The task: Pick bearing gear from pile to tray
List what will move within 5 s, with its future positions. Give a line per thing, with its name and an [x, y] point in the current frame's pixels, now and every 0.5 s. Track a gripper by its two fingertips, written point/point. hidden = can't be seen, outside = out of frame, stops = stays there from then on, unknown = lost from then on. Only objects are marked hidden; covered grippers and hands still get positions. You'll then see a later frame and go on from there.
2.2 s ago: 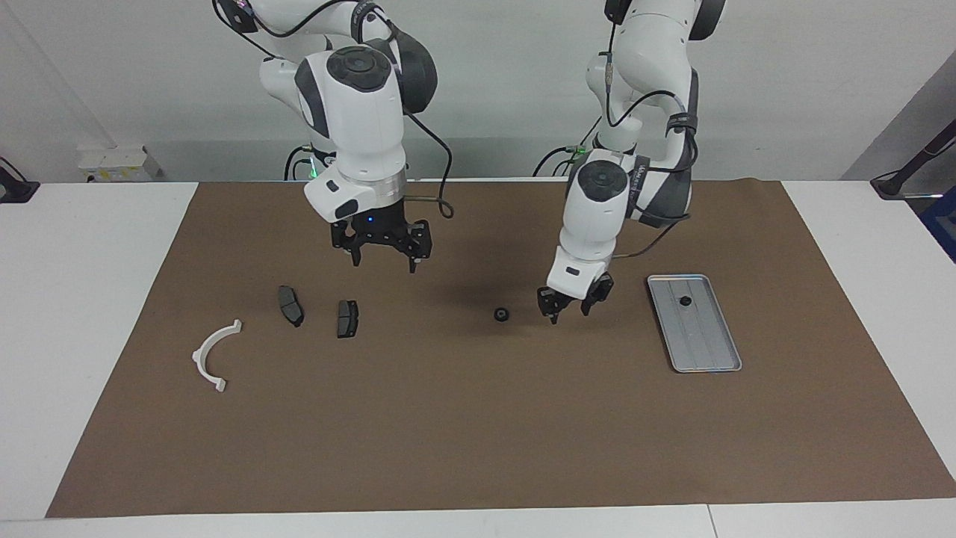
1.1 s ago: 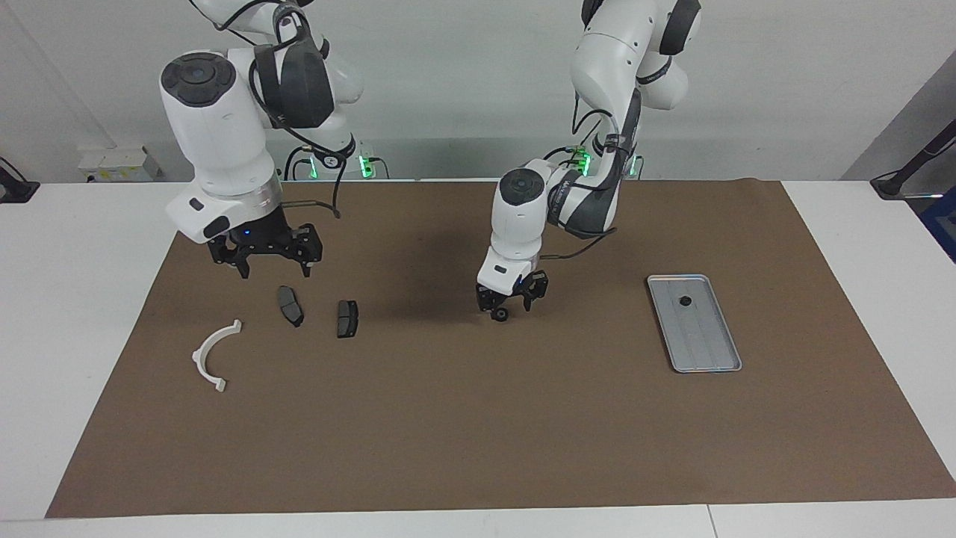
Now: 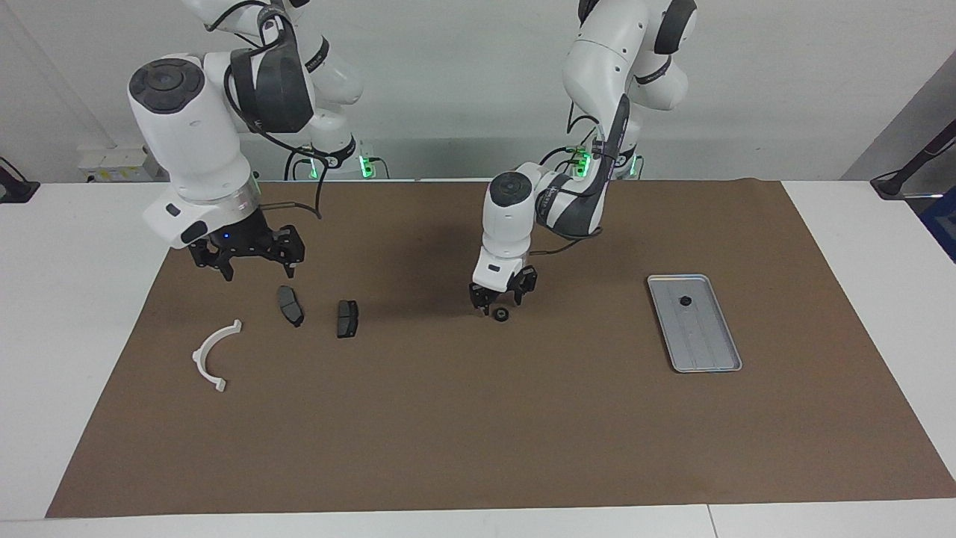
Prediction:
small black bearing gear: [502, 314] [502, 314] [502, 314] [502, 314] [502, 314] [502, 314] [502, 314] [515, 317] [613, 314] [720, 308] [704, 319]
robot's left gripper: [486, 314]/[515, 304] [487, 316]/[516, 307] [491, 320]/[520, 311] [490, 321]/[520, 311] [488, 323]/[518, 313] [489, 324]/[516, 316] [496, 326]/[515, 319] [507, 330]/[518, 326] [621, 322]/[634, 318] [742, 317]/[755, 314] [701, 328]/[713, 327]
robot's right gripper: [233, 276]/[289, 273] [232, 276]/[289, 273] [235, 276]/[290, 272] [239, 261]/[296, 258] [233, 240]/[291, 238] [217, 221]/[275, 219] [223, 195]/[281, 193] [226, 199]/[283, 197] [228, 208]/[284, 206] [231, 200]/[286, 198] [231, 199]/[286, 198]

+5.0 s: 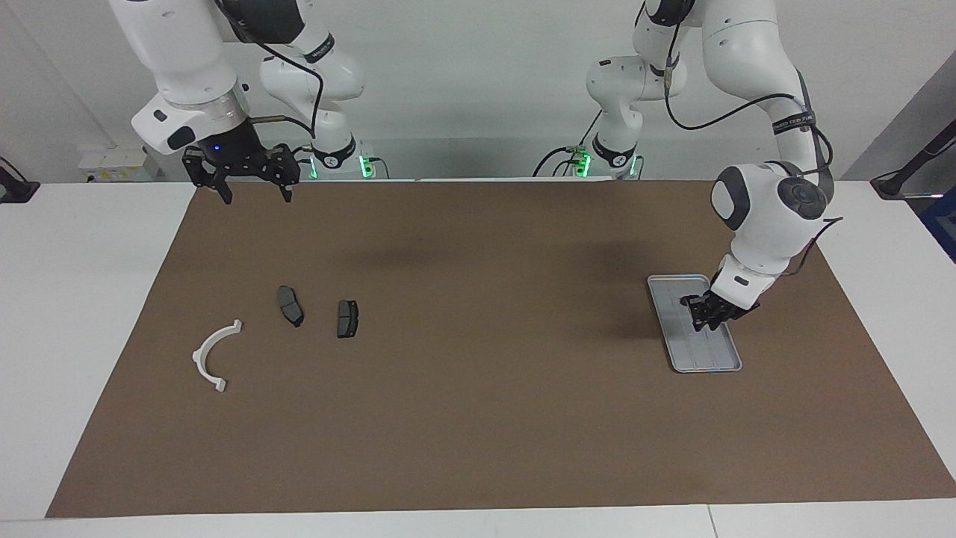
robot's left gripper: [699, 328]/[711, 327] [686, 331]/[699, 331] [687, 332]/[700, 332] [688, 332]/[700, 333] [688, 333]/[701, 333] [686, 330]/[725, 332] [718, 307]/[764, 308] [750, 263]/[798, 261] [731, 199]/[778, 196] [700, 188]/[745, 184] [712, 185]/[758, 181]

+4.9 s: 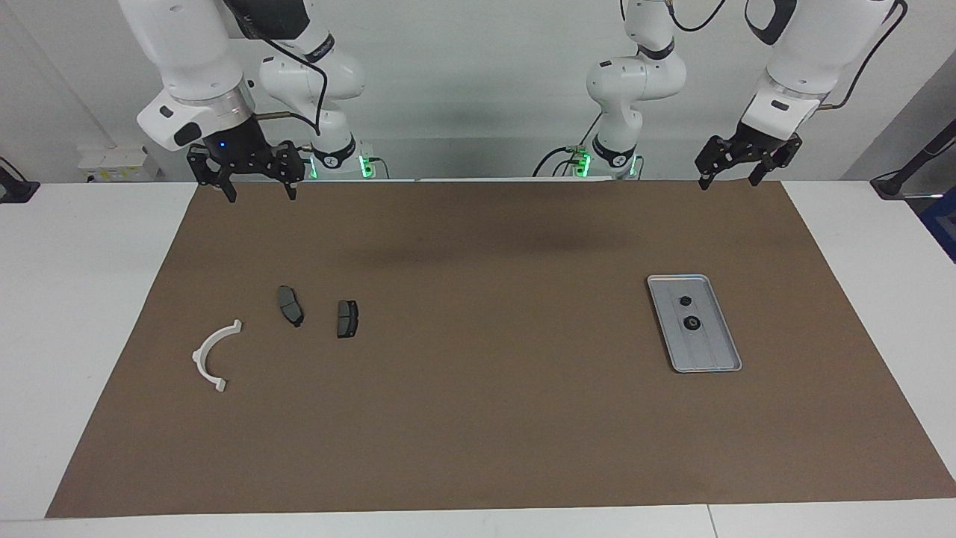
robot's left gripper: [711, 184]/[757, 180] [711, 188]/[758, 184] [707, 195]/[754, 192] [714, 201]/[761, 198] [717, 212]/[764, 208] [721, 221]/[768, 217] [732, 231]/[781, 225] [729, 224]/[778, 219] [732, 202]/[781, 198] stops

